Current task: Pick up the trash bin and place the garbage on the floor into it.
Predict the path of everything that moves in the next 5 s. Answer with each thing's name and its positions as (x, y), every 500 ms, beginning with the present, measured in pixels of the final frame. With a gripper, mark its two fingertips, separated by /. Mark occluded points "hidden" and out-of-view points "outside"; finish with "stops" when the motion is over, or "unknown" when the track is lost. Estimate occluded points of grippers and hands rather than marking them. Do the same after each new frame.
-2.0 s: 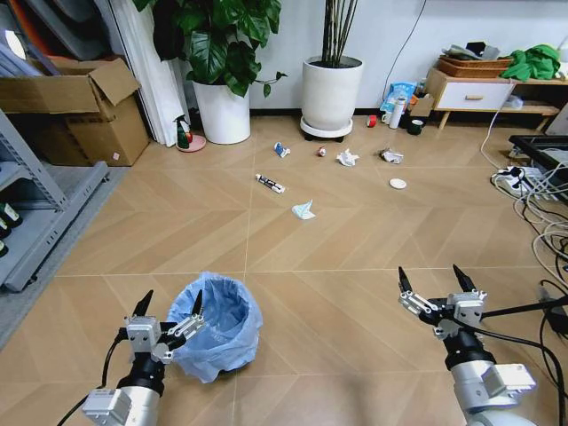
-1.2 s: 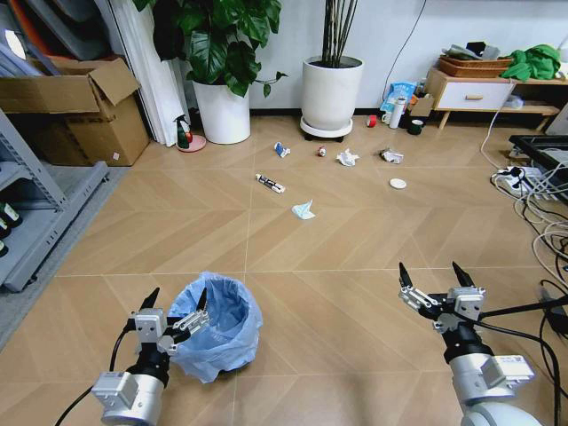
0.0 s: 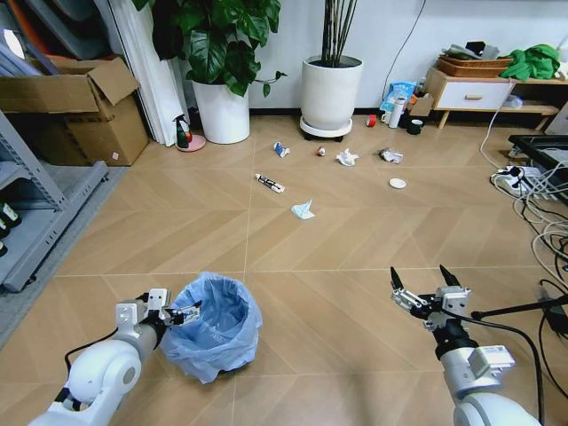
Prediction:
trash bin with blue liner: (215, 327) (215, 327) (215, 327) (212, 313) (206, 290) (204, 277) (206, 278) (208, 280) (210, 280) stops
light blue face mask: (304, 210) (304, 210) (304, 210) (304, 210) (304, 210) (304, 212) (306, 217) (309, 224) (319, 240) (330, 256) (343, 283)
black and white toothpaste box: (271, 184) (271, 184) (271, 184) (271, 184) (271, 184) (271, 185) (272, 189) (275, 194) (282, 206) (289, 219) (297, 239)
crushed blue paper cup: (281, 150) (281, 150) (281, 150) (281, 150) (281, 150) (282, 151) (283, 153) (285, 157) (292, 166) (299, 174) (305, 188)
crushed red can: (321, 152) (321, 152) (321, 152) (321, 152) (321, 152) (322, 153) (324, 155) (327, 159) (335, 167) (344, 176) (353, 190)
robot's left gripper: (168, 304)/(200, 303) (167, 307)/(198, 306) (173, 308)/(194, 307) (185, 309)/(189, 309) (179, 288)/(179, 288) (158, 273)/(158, 273) (161, 273)/(161, 273) (164, 273)/(164, 273) (167, 272)/(167, 272) stops
robot's right gripper: (437, 267)/(395, 269) (438, 268)/(396, 270) (439, 269)/(397, 270) (440, 268)/(399, 269) (455, 258)/(412, 257) (458, 239)/(414, 238) (453, 239)/(409, 240) stops

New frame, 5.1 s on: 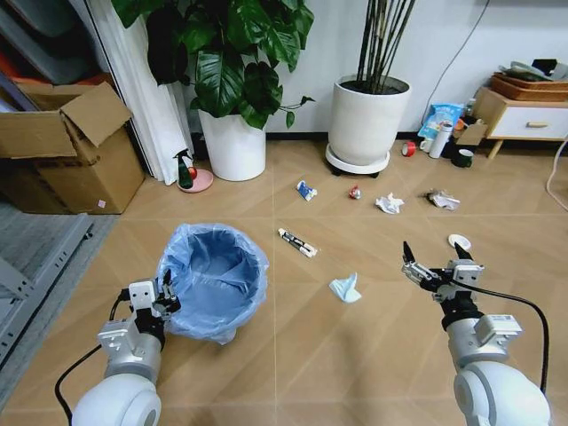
trash bin with blue liner: (213, 282) (214, 282) (214, 282) (214, 280) (215, 280) (220, 282) (223, 284) (223, 286) (223, 288) (225, 288) (235, 305)
light blue face mask: (345, 288) (359, 334) (375, 380) (385, 410) (384, 407) (384, 407) (385, 406) (385, 404) (384, 398) (398, 340) (375, 259)
black and white toothpaste box: (298, 243) (304, 275) (312, 308) (316, 329) stops
crushed blue paper cup: (306, 191) (312, 211) (319, 233) (323, 245) stops
crushed red can: (355, 193) (366, 214) (377, 234) (383, 247) stops
robot's left gripper: (169, 274)/(169, 274) (170, 274)/(170, 274) (170, 273)/(170, 273) (170, 273)/(170, 272) (168, 272)/(169, 272) (176, 273)/(176, 273) (180, 274)/(180, 274) (181, 275)/(181, 275) (181, 276)/(181, 276) (184, 276)/(184, 276) (197, 288)/(197, 288)
robot's right gripper: (452, 244)/(408, 244) (451, 244)/(408, 244) (451, 245)/(407, 245) (431, 257)/(392, 263) (412, 317)/(387, 339) (409, 390)/(389, 417) (401, 395)/(381, 419) (391, 397)/(376, 411) (382, 401)/(380, 403) (392, 341)/(392, 341) (374, 254)/(374, 255)

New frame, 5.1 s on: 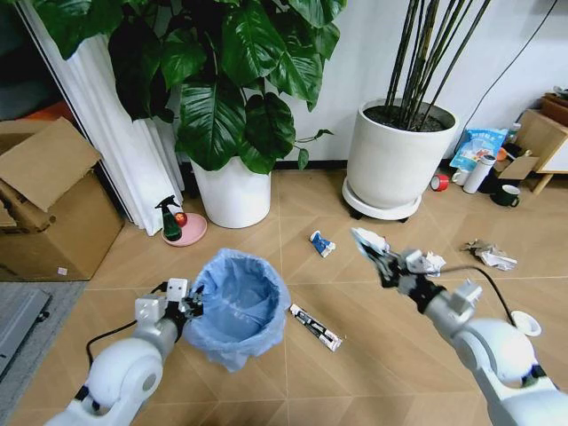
trash bin with blue liner: (237, 308) (259, 303) (257, 299) (255, 296) (235, 286) (227, 288) (227, 289) (227, 289) (227, 289) (230, 293) (234, 296)
light blue face mask: (370, 242) (290, 236) (280, 270) (269, 304) (245, 298) (239, 300) (239, 301) (239, 301) (240, 301) (242, 306) (246, 309)
black and white toothpaste box: (316, 328) (316, 328) (316, 328) (316, 328) (316, 328) (316, 328) (316, 328) (316, 327) (318, 323) (323, 273) (286, 219)
robot's left gripper: (203, 289)/(203, 289) (228, 282)/(229, 282) (226, 276)/(226, 276) (226, 275)/(226, 275) (195, 267)/(195, 267) (194, 271)/(194, 271) (193, 271)/(193, 271) (194, 271)/(194, 271) (193, 270)/(193, 270) (196, 273)/(196, 273) (202, 276)/(202, 276)
robot's right gripper: (364, 245)/(364, 245) (286, 242)/(286, 242) (269, 269)/(261, 277) (277, 262)/(256, 285) (333, 225)/(307, 241) (358, 302)/(338, 318) (327, 321)/(308, 336) (324, 326)/(312, 334) (319, 328)/(317, 330) (330, 271)/(330, 271) (284, 213)/(284, 213)

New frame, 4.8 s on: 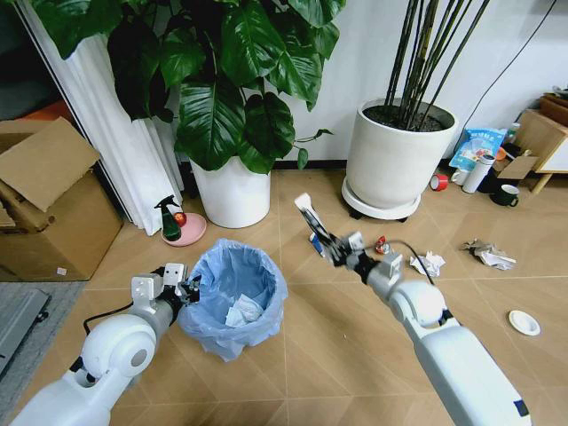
black and white toothpaste box: (319, 229) (235, 205) (225, 260) (244, 279) (250, 280) (249, 280) (249, 280) (250, 281) stops
crushed blue paper cup: (322, 244) (322, 244) (322, 244) (322, 244) (322, 244) (324, 252) (326, 262) (329, 279) (333, 295) (335, 304) (334, 303)
crushed red can: (382, 246) (382, 246) (382, 246) (382, 246) (382, 246) (386, 254) (390, 265) (398, 281) (405, 297) (410, 307) (410, 307)
robot's left gripper: (199, 279)/(200, 279) (205, 274)/(206, 274) (204, 272)/(204, 272) (201, 269)/(201, 269) (200, 269)/(200, 269) (197, 267)/(197, 267) (197, 267)/(197, 267) (198, 268)/(198, 268) stops
robot's right gripper: (317, 231)/(316, 232) (232, 217)/(232, 218) (223, 250)/(216, 258) (252, 220)/(230, 237) (346, 223)/(318, 233) (369, 260)/(339, 267) (369, 262)/(340, 269) (368, 266)/(339, 273) (360, 286)/(337, 294) (351, 300)/(330, 308) (340, 300)/(330, 304)

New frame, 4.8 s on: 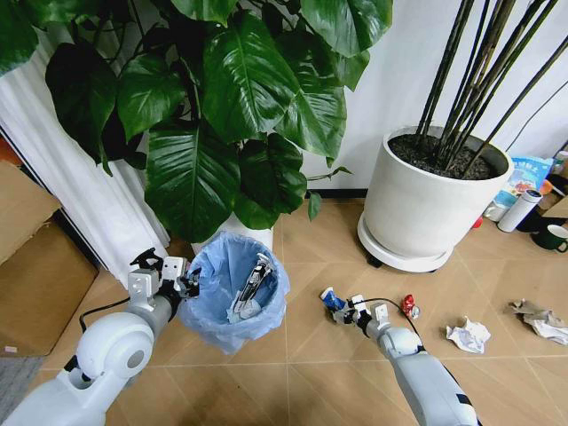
trash bin with blue liner: (234, 291) (234, 291) (235, 295) (237, 303) (239, 306) (241, 304) (240, 302) (238, 301) (239, 301) stops
light blue face mask: (244, 310) (244, 310) (245, 313) (247, 322) (249, 326) (251, 323) (249, 321) (246, 319) (248, 320) stops
black and white toothpaste box: (253, 283) (253, 283) (253, 287) (255, 296) (258, 300) (259, 299) (259, 296) (259, 293) (260, 293) stops
crushed blue paper cup: (335, 304) (333, 302) (333, 288) (321, 255) (290, 248) (258, 282) (236, 304) (228, 313) (229, 313) (231, 315) (233, 316)
crushed red can: (410, 307) (410, 307) (410, 307) (410, 307) hidden (410, 307) hidden hidden hidden (372, 308) (358, 309)
robot's left gripper: (199, 271)/(199, 271) (199, 270)/(199, 271) (199, 272)/(199, 272) (203, 282)/(203, 282) (210, 285)/(210, 285) (210, 282)/(210, 282) stops
robot's right gripper: (345, 301)/(330, 306) (336, 300)/(332, 301) (336, 295)/(336, 295) (329, 251)/(329, 251) (286, 244)/(286, 244) (250, 263)/(245, 267) (266, 242)/(247, 259) (353, 239)/(322, 251) (385, 253)/(354, 261) (387, 258)/(357, 265) (395, 289)/(367, 293)

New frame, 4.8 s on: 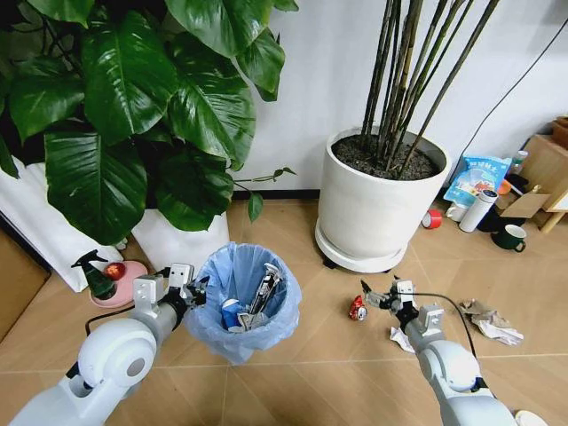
crushed red can: (358, 309) (359, 309) (361, 309) (361, 308) (357, 295) (342, 260) (295, 230) (253, 272) (262, 320) (262, 315) (269, 316)
robot's right gripper: (391, 275)/(363, 280) (388, 297)/(363, 299) (372, 303)/(348, 305) (365, 305)/(350, 305) (364, 298)/(354, 298) (346, 258)/(335, 260) (282, 218)/(269, 225) (253, 254)/(238, 267) (266, 245)/(240, 267) (394, 250)/(365, 253) (428, 281)/(398, 283)

